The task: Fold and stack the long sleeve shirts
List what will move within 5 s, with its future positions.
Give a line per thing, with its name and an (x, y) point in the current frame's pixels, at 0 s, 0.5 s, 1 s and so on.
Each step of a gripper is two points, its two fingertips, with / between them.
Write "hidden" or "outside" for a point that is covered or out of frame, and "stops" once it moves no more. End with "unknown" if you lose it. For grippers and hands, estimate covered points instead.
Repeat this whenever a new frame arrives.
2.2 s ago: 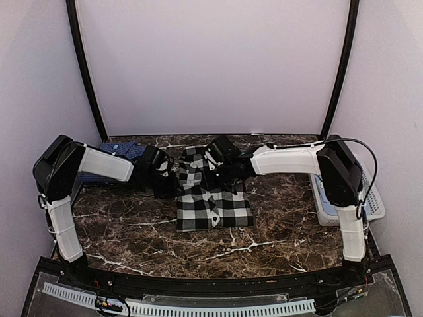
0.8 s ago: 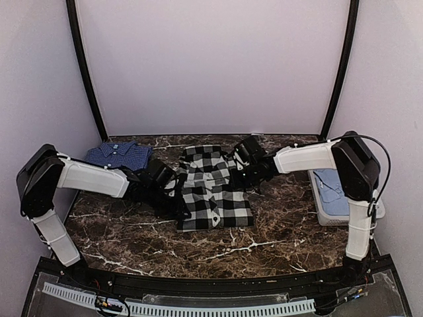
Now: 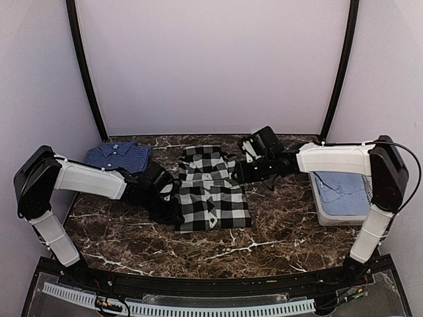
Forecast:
black and white plaid shirt: (211, 191) (208, 192) (204, 197) (204, 199) (204, 202) (204, 202) (204, 202) (206, 204) (208, 203) (210, 191) (212, 182)
robot's left gripper: (178, 222)/(184, 221) (170, 223)/(175, 222) (159, 234)/(164, 233) (158, 243)/(163, 241) (162, 242)/(166, 241) (162, 244)/(167, 243) (163, 245)/(167, 244) (167, 246)/(167, 246) (166, 242)/(167, 242) (178, 175)/(178, 175) (186, 173)/(186, 173)
robot's right gripper: (231, 178)/(242, 177) (210, 224)/(220, 220) (198, 239)/(209, 233) (223, 239)/(236, 235) (239, 244)/(248, 243) (237, 245)/(245, 244) (235, 245)/(239, 245) (240, 243)/(240, 243) (244, 236)/(245, 236) (238, 162)/(238, 162) (231, 170)/(232, 170)

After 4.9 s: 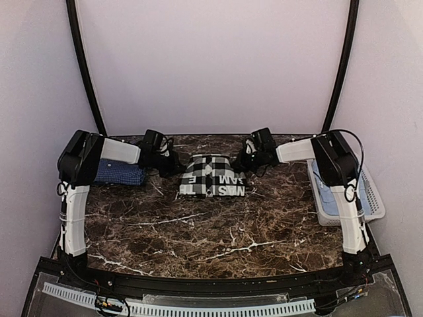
black and white plaid shirt: (211, 177) (212, 214) (213, 210) (215, 204) (216, 203) stops
robot's left gripper: (186, 171)/(186, 171) (177, 194)/(177, 194) (180, 179)/(180, 179) (176, 169)/(184, 165) (174, 188)/(180, 185) (185, 207)/(191, 205) (191, 225)/(196, 224) (192, 193)/(197, 191) (181, 196)/(188, 194) (182, 201)/(191, 198) (189, 200)/(197, 197)
robot's right gripper: (231, 167)/(231, 167) (245, 197)/(245, 197) (248, 187)/(248, 187) (241, 173)/(252, 176) (205, 183)/(214, 183) (208, 185)/(217, 184) (208, 182)/(218, 181) (214, 196)/(225, 194) (233, 224)/(243, 223) (237, 223)/(247, 222) (245, 207)/(257, 206)

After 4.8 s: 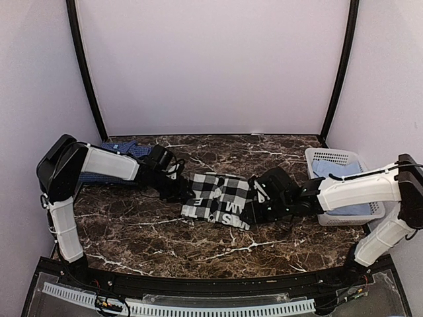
black and white plaid shirt: (217, 200) (215, 203) (213, 206) (204, 207) (193, 204) (180, 198) (169, 185) (167, 187) (167, 187) (195, 199) (203, 203)
robot's left gripper: (186, 200)/(195, 197) (194, 201)/(198, 200) (190, 204)/(191, 204) (171, 201)/(172, 201) (162, 196)/(163, 196) (166, 180)/(167, 180) (178, 169)/(178, 169) (180, 168)/(180, 167) (179, 169)/(180, 168) (212, 184)/(216, 184) (216, 174)/(230, 170)
robot's right gripper: (240, 217)/(252, 216) (249, 198)/(262, 198) (250, 202)/(263, 202) (235, 207)/(246, 206) (226, 212)/(230, 212) (207, 213)/(210, 213) (172, 202)/(175, 203) (163, 204)/(167, 205) (179, 204)/(186, 206) (221, 163)/(234, 167) (242, 180)/(259, 184)

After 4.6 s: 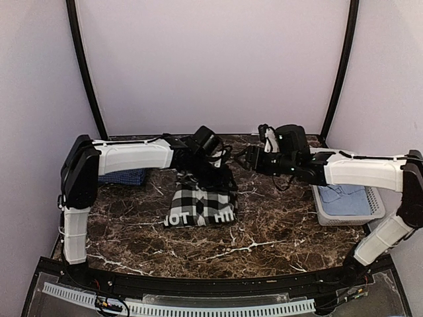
black and white plaid shirt: (202, 202) (203, 203) (204, 204) (204, 205) (202, 206) stops
robot's left gripper: (226, 190)/(235, 188) (202, 172)/(215, 167) (161, 196)/(173, 191) (180, 210)/(188, 206) (179, 197)/(180, 197) (160, 207)/(174, 202) (161, 198)/(171, 195) (169, 197)/(173, 195) (174, 193)/(174, 193) (176, 191)/(176, 191) (182, 181)/(182, 181)
robot's right gripper: (234, 159)/(247, 163) (239, 186)/(257, 189) (229, 200)/(245, 200) (228, 203)/(239, 203) (225, 197)/(226, 196) (234, 203)/(248, 202) (223, 190)/(234, 189) (222, 191)/(229, 191) (225, 190)/(225, 190) (226, 186)/(226, 186) (236, 190)/(237, 190)

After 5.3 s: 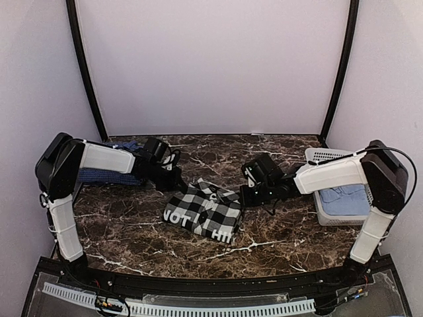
black and white plaid shirt: (204, 211) (211, 205) (220, 199) stops
blue checked shirt: (116, 163) (116, 163) (116, 163) (116, 163) (116, 163) (116, 163) (116, 163) (116, 163) (116, 164) (114, 179) (119, 188)
robot's left gripper: (185, 187)/(186, 187) (178, 190)/(185, 188) (170, 190)/(178, 188) (166, 186)/(174, 183) (152, 184)/(159, 181) (129, 185)/(135, 178) (134, 186)/(140, 177) (137, 186)/(142, 177) (139, 183)/(139, 183) (128, 196)/(129, 195) (143, 220)/(144, 219)
robot's right gripper: (241, 200)/(241, 200) (240, 201)/(241, 201) (243, 181)/(249, 181) (234, 179)/(241, 179) (244, 204)/(251, 204) (243, 185)/(261, 187) (246, 179)/(266, 180) (247, 178)/(268, 179) (255, 162)/(276, 164) (258, 156)/(278, 158) (254, 160)/(274, 160)

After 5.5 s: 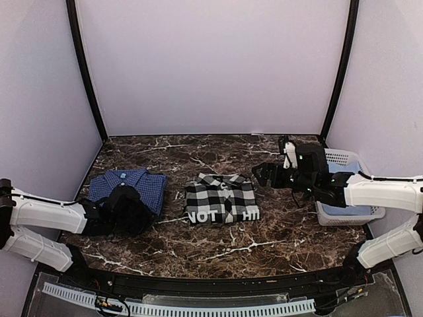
black and white plaid shirt: (221, 199) (221, 199) (221, 199) (221, 199) (221, 199) (221, 200) (219, 200) (203, 182) (148, 180) (128, 188) (119, 193)
robot's left gripper: (154, 219)/(157, 215) (164, 221)/(174, 212) (174, 198)/(188, 191) (185, 204)/(199, 200) (185, 207)/(199, 204) (193, 207)/(201, 205) (196, 204)/(197, 204) (182, 181)/(183, 181) (130, 174)/(130, 174) (99, 184)/(99, 184) (86, 199)/(100, 195)
robot's right gripper: (253, 169)/(275, 170) (253, 171)/(274, 171) (244, 173)/(265, 173) (244, 190)/(261, 190) (245, 196)/(259, 196) (240, 198)/(248, 198) (243, 200)/(244, 200) (225, 180)/(226, 180) (172, 178)/(173, 178) (143, 187)/(143, 187) (142, 195)/(152, 198)

